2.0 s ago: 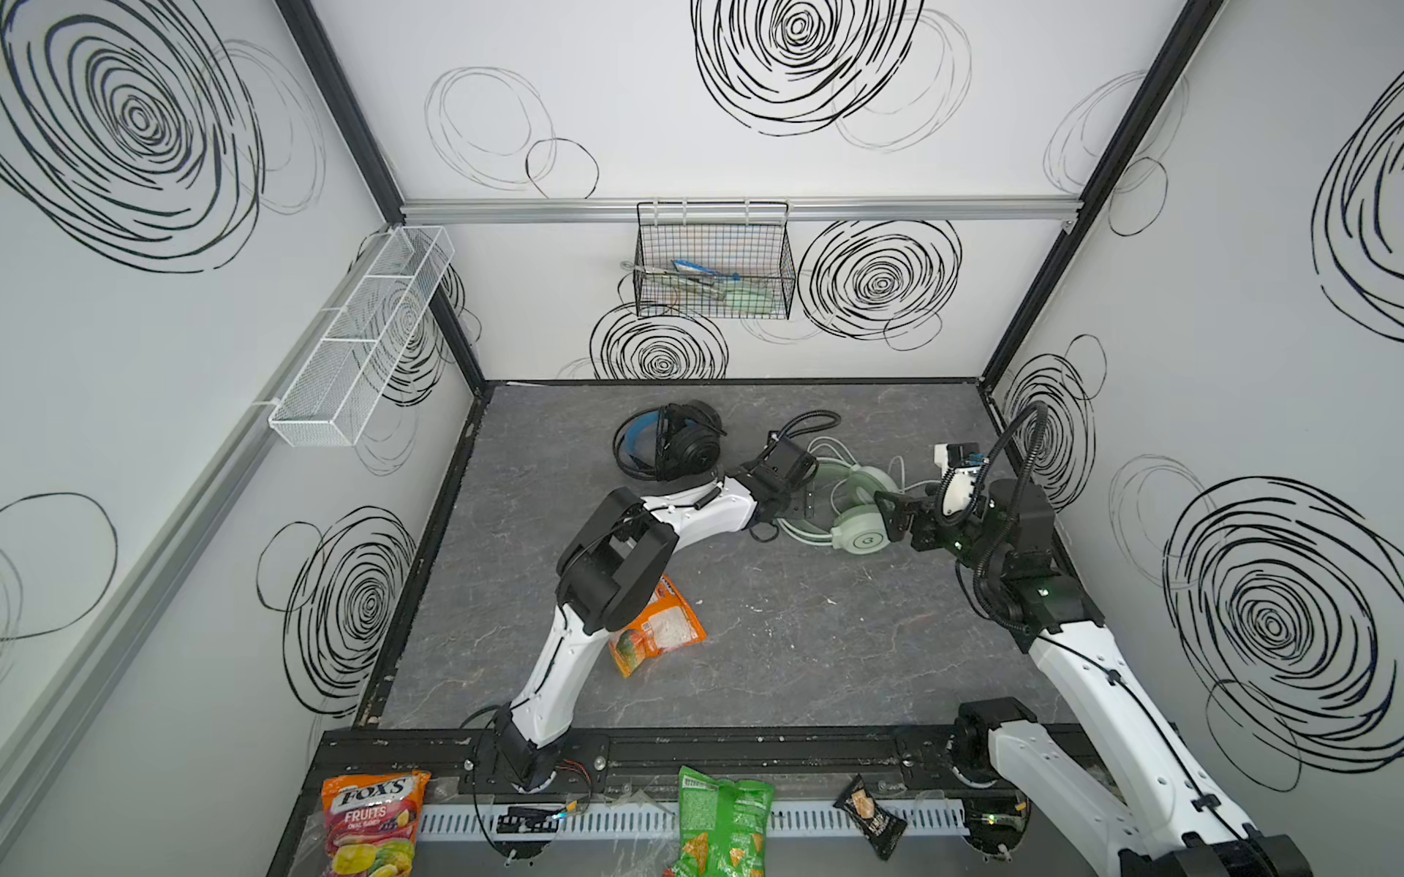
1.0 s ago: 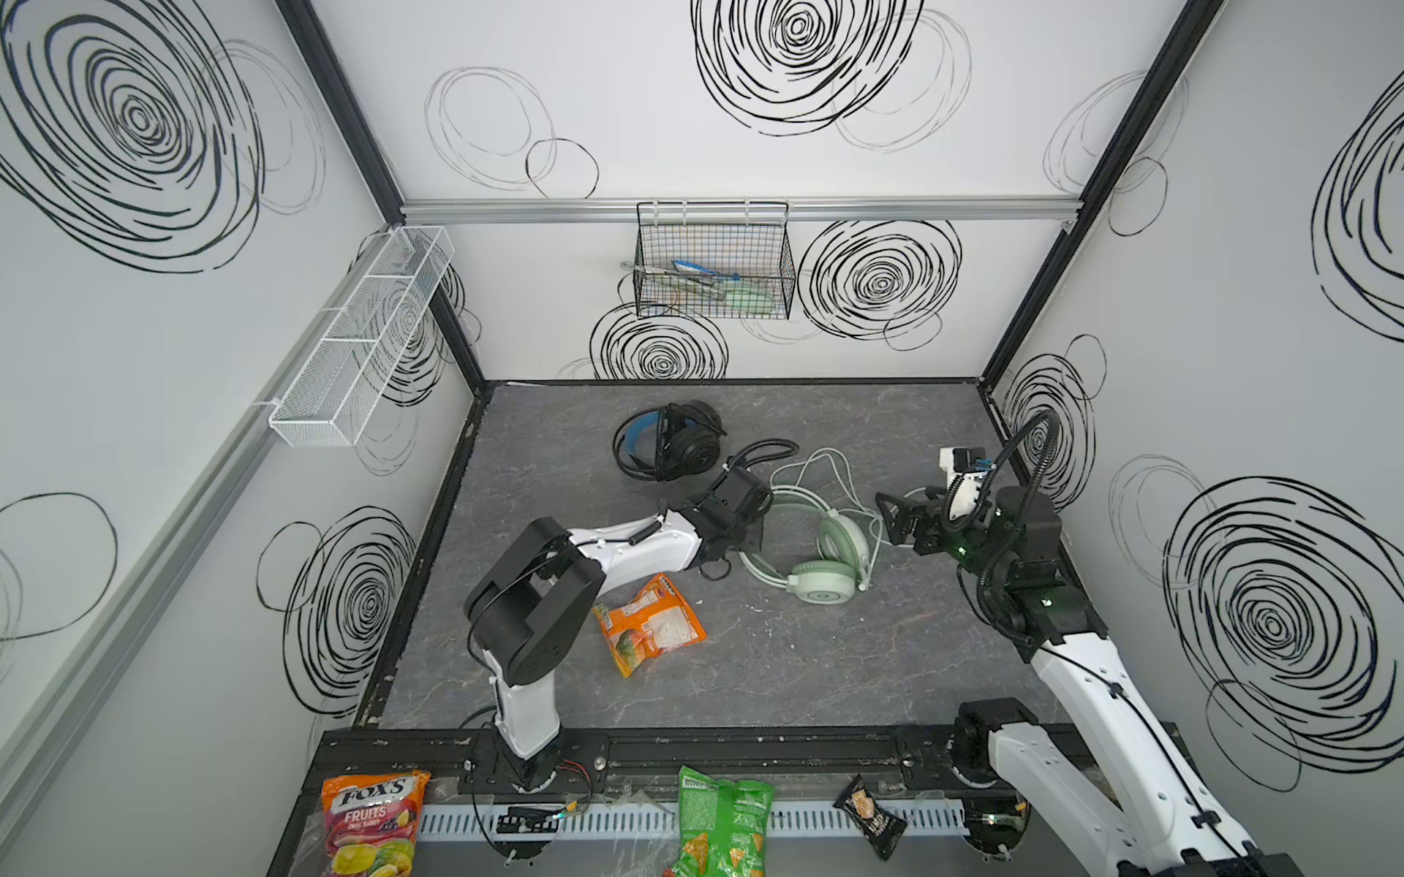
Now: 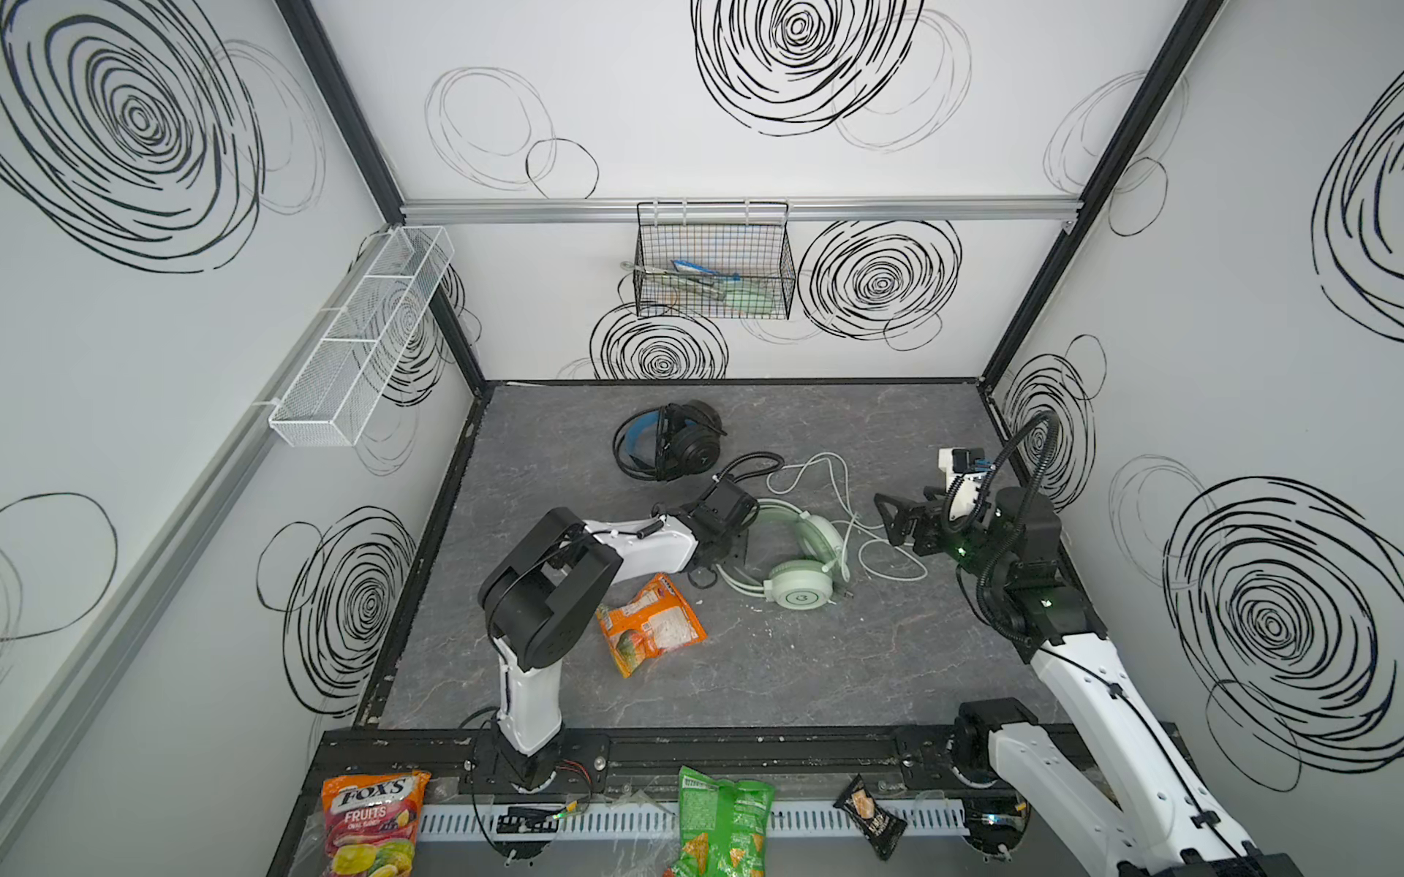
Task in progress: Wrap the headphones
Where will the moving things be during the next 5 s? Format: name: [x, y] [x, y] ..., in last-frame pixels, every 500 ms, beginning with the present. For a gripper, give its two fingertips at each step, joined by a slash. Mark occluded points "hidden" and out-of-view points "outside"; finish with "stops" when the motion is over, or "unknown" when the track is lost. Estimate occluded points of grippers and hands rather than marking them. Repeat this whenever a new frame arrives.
mint green headphones with cable: [788, 555] [779, 549] [749, 502] [686, 478] [673, 469] [673, 464] [666, 452] [666, 467] [696, 523] [720, 560] [726, 560]
robot's left gripper: [718, 543]/[739, 546] [719, 532]/[721, 532] [683, 443]/[685, 444] [607, 423]/[610, 425] [602, 421]/[605, 422] [598, 415]/[601, 416] [588, 404]/[591, 405] [588, 424]/[591, 424] [629, 470]/[632, 471] [666, 495]/[668, 496] [669, 496]/[671, 496]
robot's right gripper: [877, 496]/[924, 487] [880, 495]/[927, 485] [871, 510]/[912, 482] [816, 570]/[834, 506] [762, 558]/[787, 501] [745, 543]/[759, 514] [779, 506]/[779, 505] [822, 451]/[822, 450] [782, 448]/[782, 447] [749, 466]/[761, 449] [762, 466]/[791, 428]

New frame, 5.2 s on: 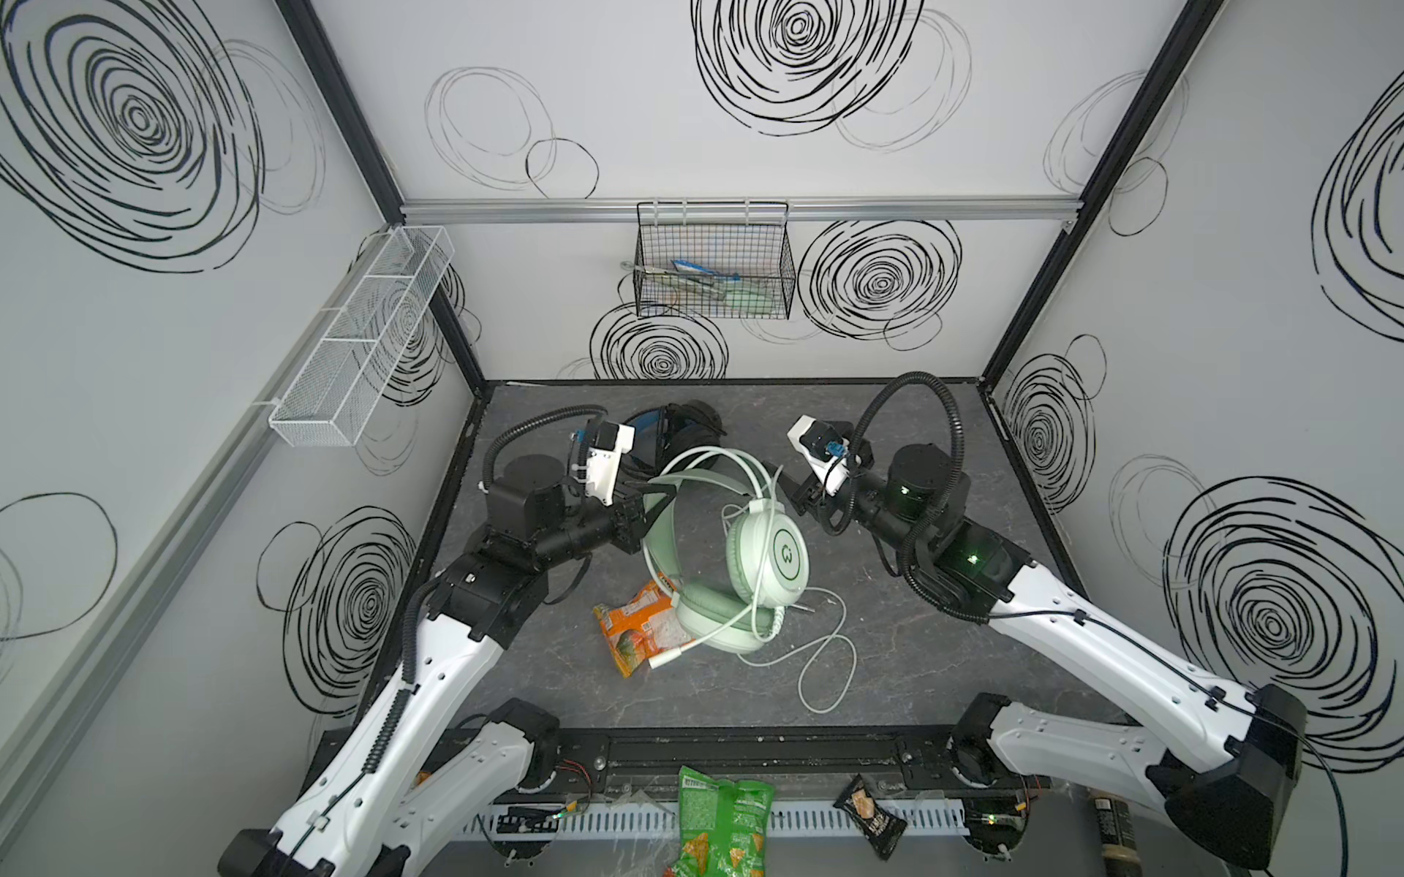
mint green headphones with cable: [726, 555] [728, 531] [727, 513] [726, 496] [726, 496] [726, 496] [722, 500] [727, 551] [732, 597] [728, 590] [717, 533]
robot's left gripper: [674, 492]/[677, 492] [680, 474]/[681, 474] [680, 459]/[681, 459] [678, 445]/[680, 445] [677, 444]/[679, 444] [677, 444]/[678, 444] [668, 455]/[669, 455] [681, 501]/[683, 502] [685, 528]/[686, 528] [683, 520]/[684, 521] [673, 475]/[674, 475]
robot's right gripper: [764, 463]/[796, 423] [763, 502]/[796, 453] [750, 517]/[780, 471] [736, 561]/[758, 517] [723, 544]/[730, 530] [723, 538]/[723, 538] [788, 455]/[788, 454] [793, 406]/[793, 406] [794, 409]/[794, 408] [797, 416]/[797, 416] [773, 458]/[774, 457]

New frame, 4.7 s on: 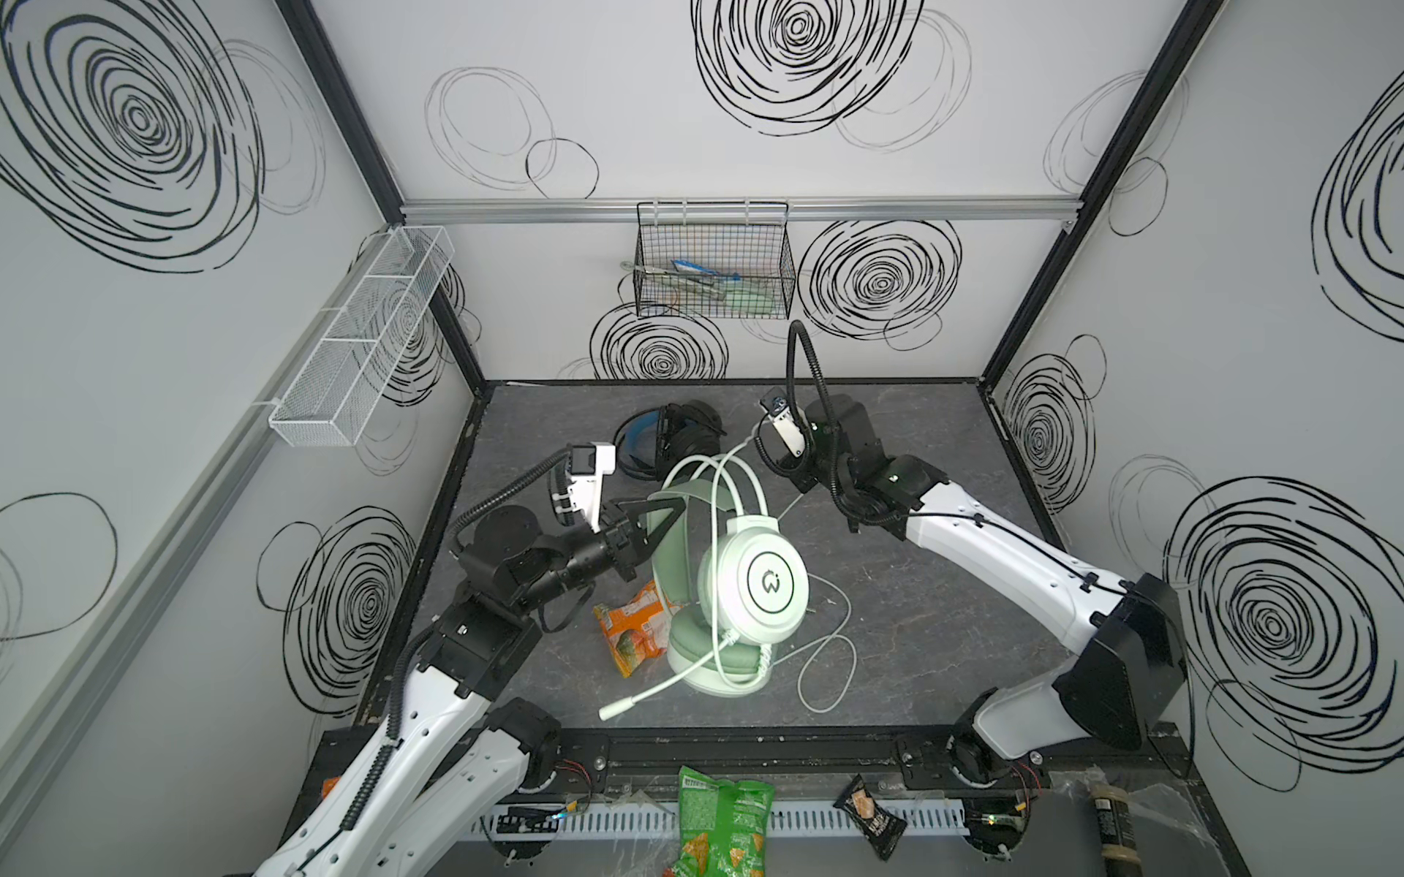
mint green headphones with cable: [728, 579] [709, 502] [698, 454] [684, 417] [673, 404] [685, 430] [700, 463] [699, 471] [704, 477] [713, 498] [710, 498]
robot's left gripper: [683, 504]/[684, 505] [655, 454]/[656, 454] [624, 433]/[625, 432] [611, 428]/[613, 427] [594, 416]/[596, 415] [609, 430]/[612, 429] [619, 446]/[622, 446] [631, 453]/[634, 453] [637, 445]/[640, 445] [660, 455]/[663, 456] [659, 460]/[661, 461]
robot's right gripper: [791, 432]/[791, 432] [754, 476]/[755, 475] [723, 508]/[724, 508] [731, 526]/[732, 525] [704, 563]/[704, 562] [686, 535]/[687, 534] [711, 514]/[712, 513] [753, 498]/[753, 498] [776, 517]/[777, 517] [810, 508]/[811, 507] [786, 523]/[787, 522]

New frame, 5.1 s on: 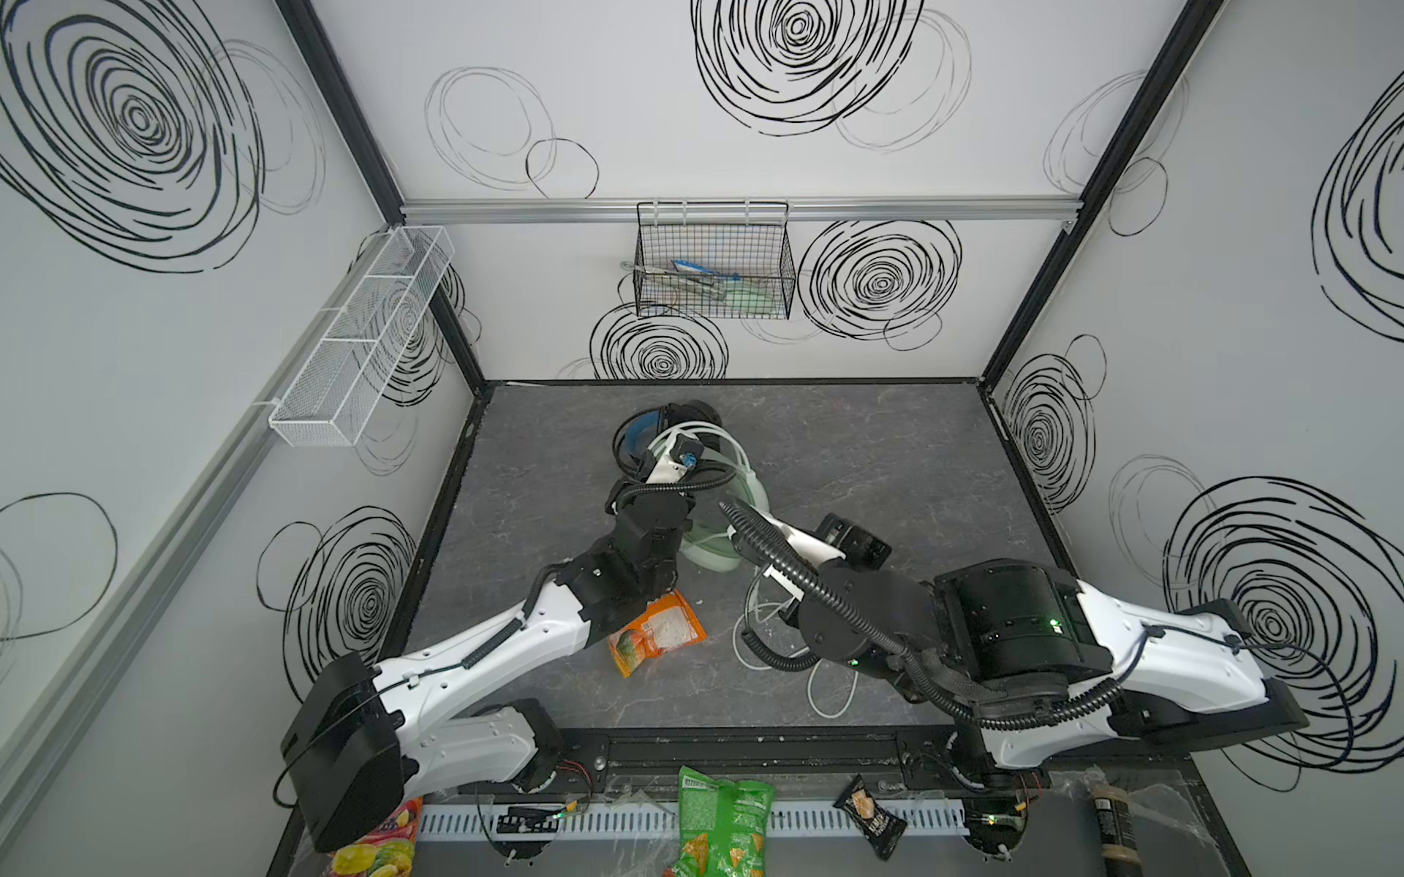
mint green headphones with cable: [709, 496] [701, 454] [692, 452] [690, 478] [713, 538] [732, 585] [730, 588] [728, 586] [726, 574] [726, 561] [735, 535]
robot's left gripper: [649, 454]/[652, 455] [633, 421]/[636, 421] [626, 418]/[629, 418] [620, 433]/[623, 433] [652, 496]/[655, 497] [682, 535]/[684, 536] [669, 535]/[671, 535] [673, 521]/[675, 522] [665, 509]/[667, 510] [664, 495]/[666, 496] [671, 475]/[673, 475]
robot's right gripper: [777, 528]/[778, 527] [719, 576]/[720, 575] [760, 554]/[761, 553] [758, 536]/[759, 535] [743, 495]/[744, 494] [742, 468]/[743, 467] [811, 433]/[812, 432] [811, 448]/[812, 447] [828, 440]/[828, 439] [822, 446]/[823, 446] [798, 468]/[803, 464]

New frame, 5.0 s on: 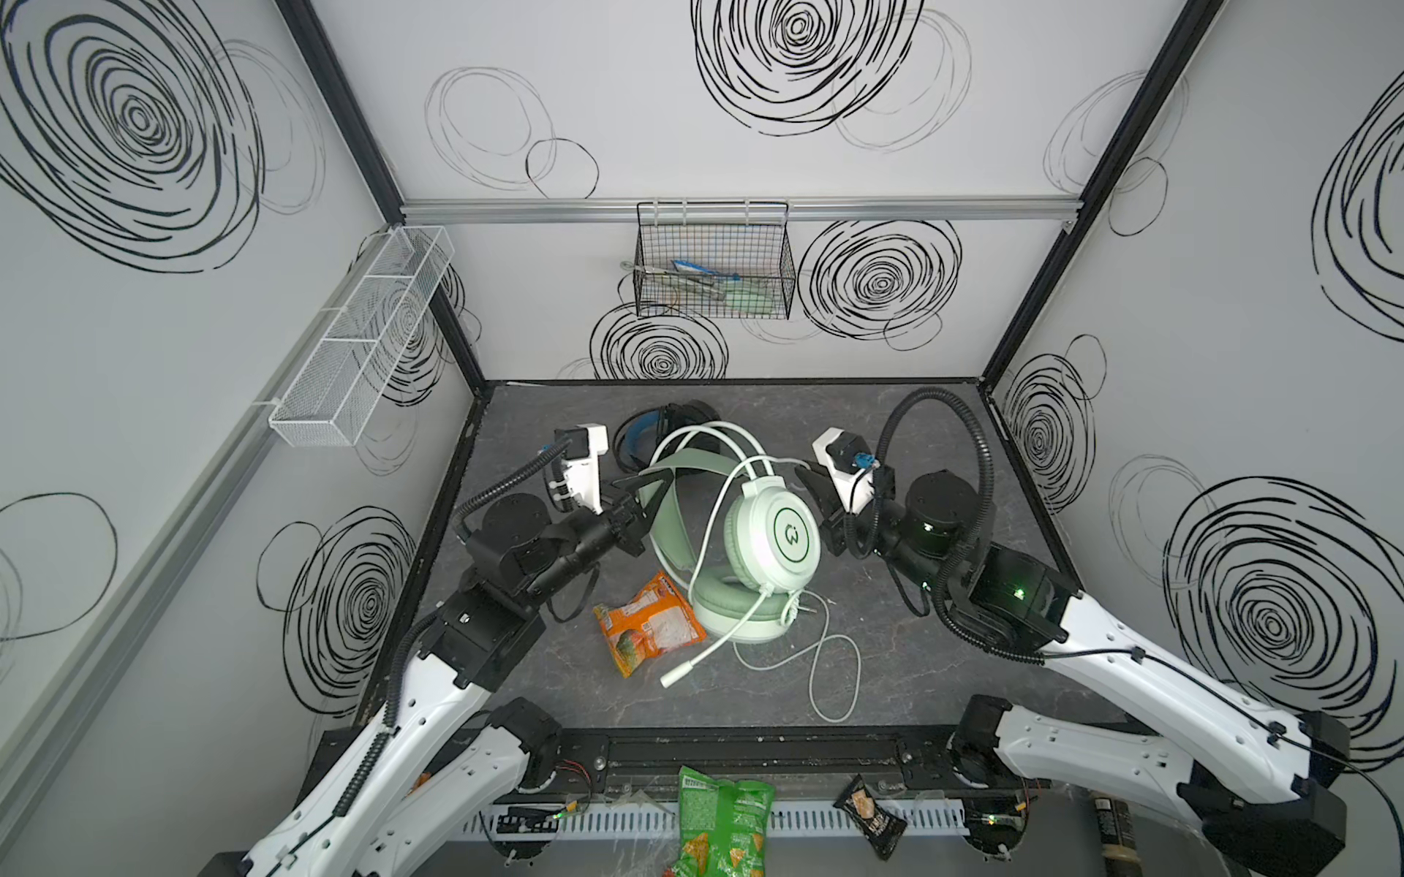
mint green headphones with cable: [735, 535] [742, 521] [749, 506] [750, 504] [775, 531] [779, 502] [774, 449] [768, 421] [753, 402] [742, 395] [739, 414]
robot's left gripper: [671, 475]/[673, 475] [672, 457]/[674, 458] [684, 443]/[686, 444] [686, 439]/[687, 440] [716, 458]/[718, 459] [720, 431]/[722, 431] [704, 392]/[706, 392] [684, 379]/[686, 379] [669, 380]/[672, 379] [652, 379]/[655, 378] [663, 381]/[666, 381]
robot's right gripper: [798, 467]/[803, 464] [755, 504]/[769, 484] [751, 505]/[760, 489] [776, 477]/[779, 474] [805, 429]/[806, 428] [752, 470]/[758, 461] [734, 492]/[738, 485] [730, 501]/[731, 500] [712, 532]/[713, 531] [702, 544]/[703, 543] [695, 542]/[697, 541]

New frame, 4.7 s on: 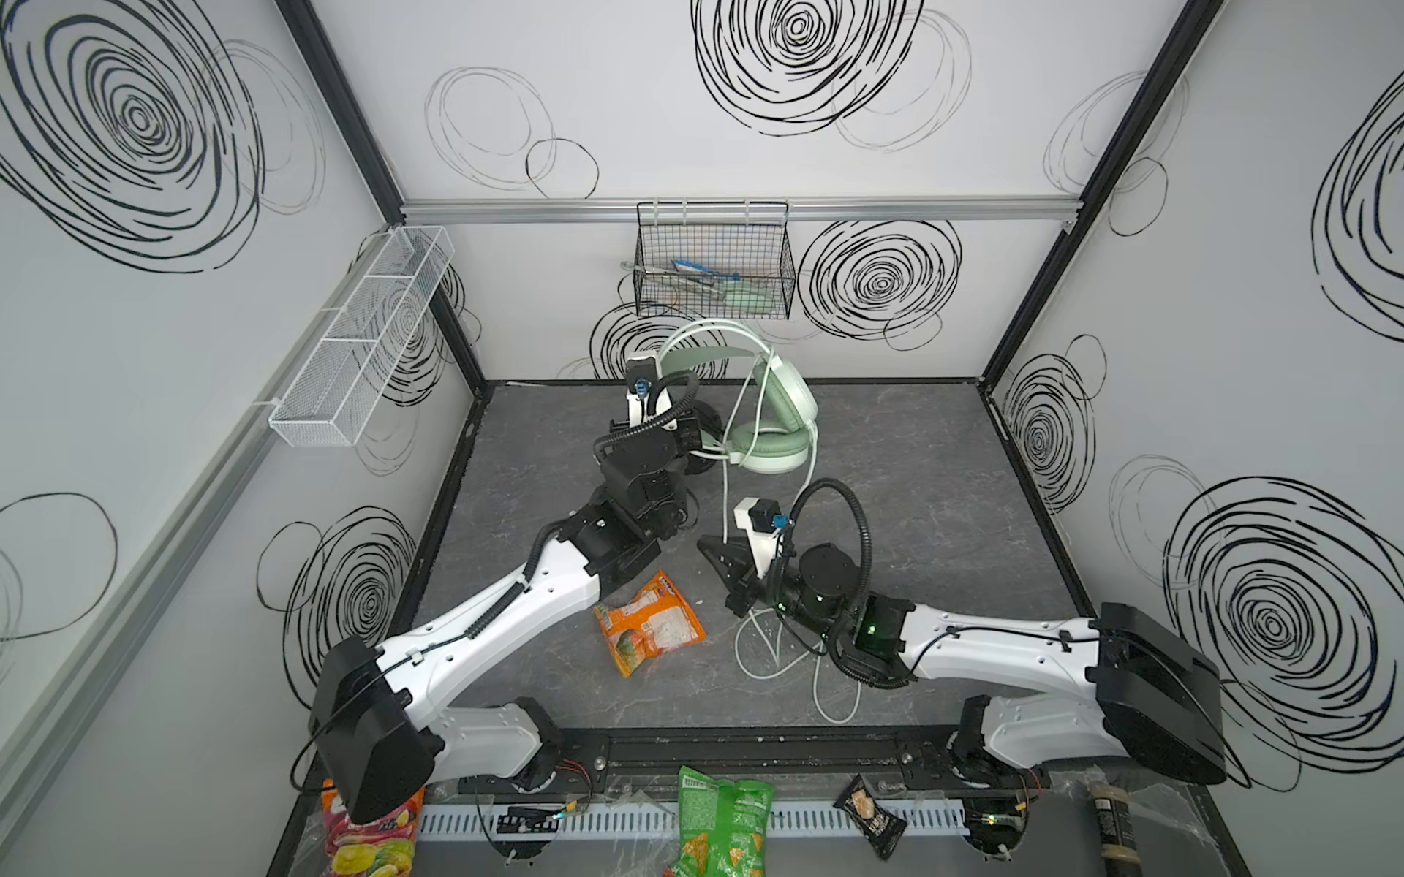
mint green headphones with cable: [739, 397] [739, 422] [740, 440] [745, 458] [758, 481] [752, 468] stops
robot's left gripper: [654, 378]/[657, 377] [664, 389]/[667, 389] [675, 405]/[677, 406] [688, 412]/[691, 413] [705, 427]/[708, 428] [691, 418]/[693, 419] stops
robot's right gripper: [699, 544]/[700, 543] [702, 543]/[703, 541] [716, 541]/[717, 540] [741, 549]/[742, 547] [763, 545]/[764, 544] [755, 554]/[756, 553] [764, 553]/[765, 552] [776, 553]/[778, 552] [777, 552]/[778, 551] [780, 557]/[781, 556] [798, 549]/[799, 547]

